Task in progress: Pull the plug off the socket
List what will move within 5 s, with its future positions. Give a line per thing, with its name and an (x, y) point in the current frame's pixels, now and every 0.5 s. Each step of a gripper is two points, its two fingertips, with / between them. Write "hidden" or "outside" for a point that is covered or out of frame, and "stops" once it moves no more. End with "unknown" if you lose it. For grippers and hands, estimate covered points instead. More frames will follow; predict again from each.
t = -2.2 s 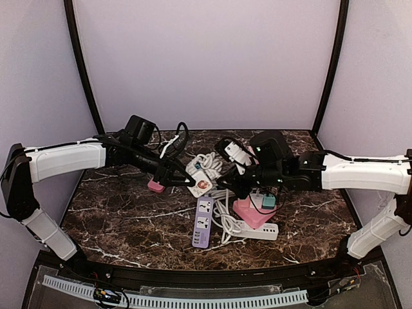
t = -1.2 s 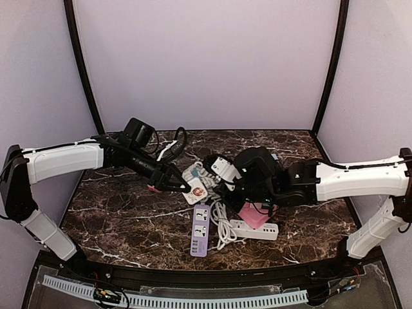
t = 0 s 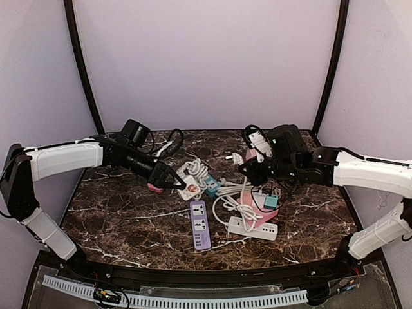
white cube socket: (189, 188) (186, 178) (187, 177) (187, 176) (187, 176) (187, 176) (188, 178) (197, 186) (203, 191) (205, 193) (205, 195)
purple power strip: (200, 225) (196, 218) (195, 217) (195, 217) (195, 217) (195, 217) (195, 219) (199, 227) (203, 234) (205, 238) (205, 238)
coiled white cord with plug: (196, 173) (189, 163) (189, 163) (189, 163) (189, 164) (188, 165) (189, 167) (194, 178) (198, 185) (201, 187) (201, 189)
white cord plug: (236, 158) (230, 160) (230, 169) (229, 177) hidden hidden hidden hidden hidden hidden hidden
robot's left gripper: (181, 183)/(184, 186) (178, 175)/(181, 176) (177, 174)/(180, 175) (179, 175)/(183, 175) (180, 178)/(185, 176) (180, 178)/(185, 175) (181, 179)/(186, 177) (182, 181)/(188, 178) (183, 176)/(188, 174) (192, 190)/(196, 188) (195, 193)/(197, 191)
robot's right gripper: (240, 169)/(242, 168) (233, 169)/(235, 169) (230, 168)/(244, 164) (212, 176)/(229, 163) (185, 182)/(205, 169) (179, 194)/(198, 180) (180, 187)/(194, 176) (185, 189)/(197, 179) (202, 203)/(212, 191) (199, 201)/(209, 189) (199, 205)/(209, 192)

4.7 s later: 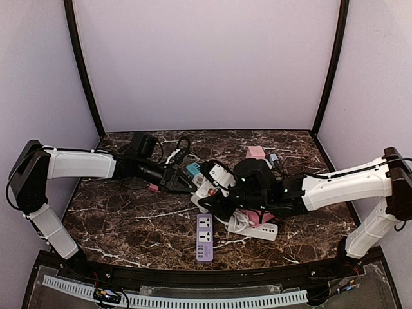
white cube socket: (205, 193) (205, 197) (205, 198) (205, 197) (207, 196) (206, 203) stops
purple power strip: (205, 238) (205, 239) (206, 239) (206, 239) (207, 238) (206, 247) (205, 246) (208, 244) (211, 242) stops
coiled white cord with plug: (201, 187) (200, 191) (200, 192) (200, 192) (201, 191) (198, 194) stops
robot's left gripper: (193, 192)/(196, 189) (195, 193)/(197, 192) (192, 201)/(193, 200) (194, 193)/(195, 192) (193, 188)/(194, 187) (189, 182)/(189, 182) (189, 181)/(192, 177) (195, 190)/(197, 187) stops
robot's right gripper: (199, 202)/(209, 190) (200, 206)/(210, 193) (198, 217)/(207, 201) (198, 208)/(209, 194) (198, 205)/(210, 192) (198, 215)/(207, 199) (198, 211)/(209, 196) (194, 210)/(205, 194) (196, 210)/(206, 194) (199, 209)/(208, 195) (198, 213)/(208, 196)

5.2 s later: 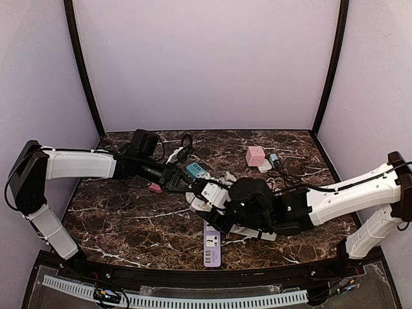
white cube socket: (203, 204) (203, 199) (205, 198) (214, 208) (221, 198) (244, 174) (275, 168) (294, 173) (290, 182) (287, 191) (286, 191)
purple power strip: (212, 242) (210, 239) (211, 238) (202, 229) (198, 226) (181, 207) (176, 202) (176, 202) (174, 202) stops
coiled white cord with plug: (196, 194) (197, 189) (200, 185) (193, 183) (187, 179) (163, 168) (154, 168) (151, 172) (146, 173) (141, 174) hidden
robot's left gripper: (196, 190)/(196, 189) (195, 187)/(196, 186) (196, 185)/(196, 185) (187, 180)/(187, 179) (185, 178)/(185, 178) (156, 160)/(157, 159) (148, 166)/(151, 164) (139, 167)/(152, 163) (123, 150)/(142, 148) (127, 152)/(145, 150) (150, 160)/(166, 158)
robot's right gripper: (198, 212)/(208, 196) (199, 207)/(209, 192) (202, 204)/(210, 192) (207, 220)/(215, 204) (213, 208)/(224, 194) (233, 181)/(247, 172) (280, 154)/(294, 152) (290, 171)/(303, 171) (287, 168)/(302, 169) (288, 159)/(308, 162) (278, 160)/(293, 163)

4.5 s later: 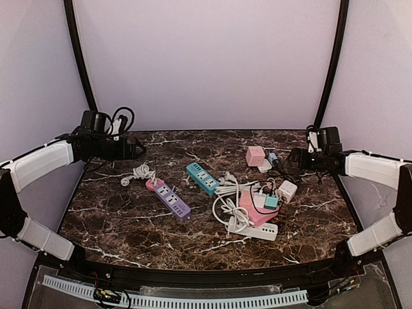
pink triangular socket: (256, 212) (256, 212) (256, 212) (256, 212) (246, 217) (233, 224) (230, 227) stops
white power strip: (253, 229) (253, 229) (253, 229) (253, 229) (239, 233) (220, 239) (215, 241) stops
teal charger plug: (271, 201) (271, 201) (271, 201) (271, 201) (261, 209) (249, 221) (246, 225) (246, 225) (246, 225) (244, 226) (243, 227)
white charger plug: (259, 200) (259, 200) (259, 200) (259, 200) (250, 205) (240, 213) (238, 216) (238, 216) (237, 216) (236, 217) (234, 217)
peach charger plug: (246, 198) (246, 198) (246, 198) (246, 198) (239, 201) (230, 206) (229, 207) (229, 207) (229, 207) stops
robot's left gripper: (128, 152)/(146, 150) (151, 162)/(167, 161) (165, 196)/(180, 194) (178, 201)/(193, 198) (177, 200)/(192, 197) (174, 199)/(191, 199) (185, 213)/(203, 214) (195, 204)/(210, 208) (221, 219)/(227, 221) (223, 229)/(226, 230) (217, 234)/(218, 235)
robot's right gripper: (288, 158)/(308, 161) (277, 164)/(291, 167) (270, 206)/(282, 207) (269, 202)/(282, 203) (261, 202)/(271, 201) (243, 225)/(253, 221) (246, 222)/(256, 220) (242, 227)/(249, 225) (241, 224)/(249, 222) (241, 224)/(248, 222) (237, 225)/(244, 223)

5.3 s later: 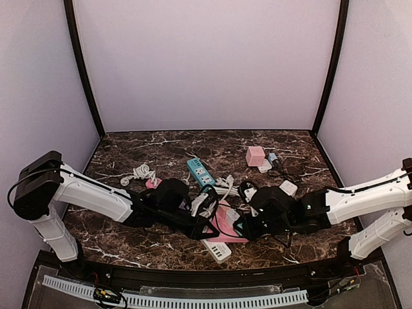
pink triangular socket: (226, 229) (225, 229) (227, 230) (228, 230) (227, 230) (230, 231) (231, 231) (230, 230) (233, 230) stops
teal charger plug: (240, 227) hidden (243, 229) hidden hidden hidden hidden hidden (247, 227) (241, 226) (251, 205)
white charger plug: (232, 217) (232, 218) (234, 218) (235, 218) (235, 218) (238, 218) (240, 219) hidden (239, 217) stops
peach charger plug: (223, 207) (223, 208) (226, 208) (227, 209) (227, 209) (229, 209) stops
robot's right gripper: (234, 226)/(242, 223) (235, 228)/(241, 226) (239, 228)/(245, 226) (238, 229)/(244, 226) (238, 229)/(244, 226) (244, 229)/(250, 226) (241, 229)/(247, 226) (239, 229)/(245, 226) (242, 224)/(248, 222) (235, 227)/(241, 225) (237, 206)/(243, 203)

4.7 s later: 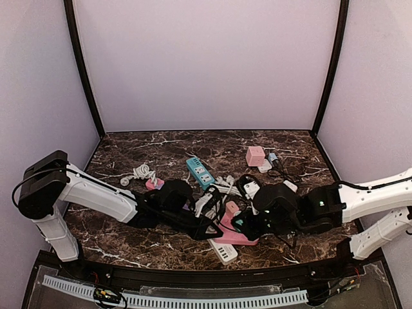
teal charger plug: (239, 221) (261, 190) (276, 172) (270, 182) (264, 188) (263, 189) (263, 189) hidden hidden (263, 189) (263, 189)
robot's right gripper: (233, 222)/(239, 219) (251, 187)/(257, 185) (274, 170)/(279, 170) (265, 185)/(270, 185) (262, 184)/(270, 185) (263, 176)/(274, 177) (259, 176)/(268, 174) (225, 225)/(235, 220) (228, 225)/(243, 219) (233, 226)/(248, 220) (235, 229)/(250, 222)

